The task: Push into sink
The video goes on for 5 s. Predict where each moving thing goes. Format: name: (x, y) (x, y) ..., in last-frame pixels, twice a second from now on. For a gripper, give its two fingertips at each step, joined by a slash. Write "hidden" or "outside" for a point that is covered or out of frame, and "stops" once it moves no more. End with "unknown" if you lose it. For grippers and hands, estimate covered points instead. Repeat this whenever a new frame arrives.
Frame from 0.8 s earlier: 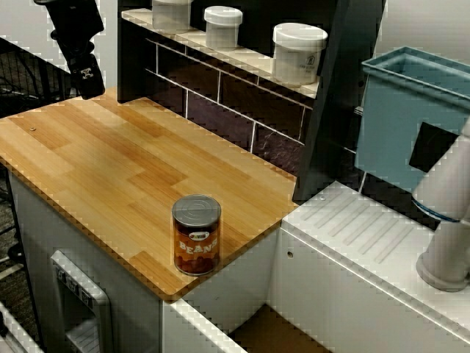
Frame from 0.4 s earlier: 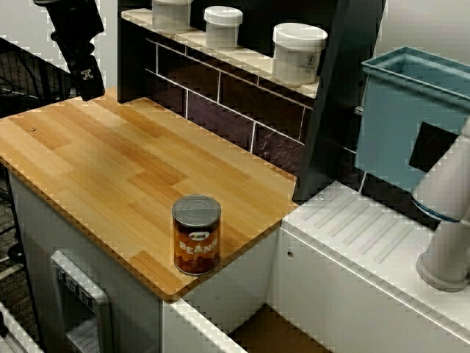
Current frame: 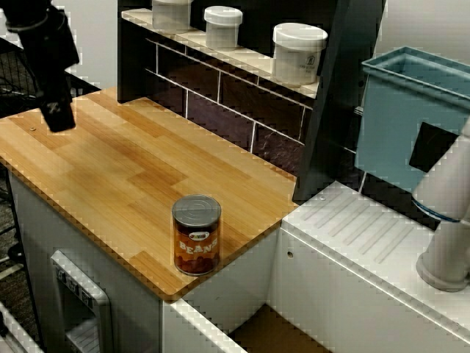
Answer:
orange beans can: (197, 235) (197, 235) (197, 235) (197, 235) (197, 235) (206, 243) (238, 275) (270, 308) (302, 341) stops
black robot gripper: (62, 129)/(66, 124) (81, 178)/(85, 171) (114, 205)/(118, 198) (141, 227)/(145, 219) (145, 238)/(150, 229) (170, 247)/(174, 238) (194, 243)/(196, 234) (217, 239)/(219, 230) (241, 235)/(242, 227) stops

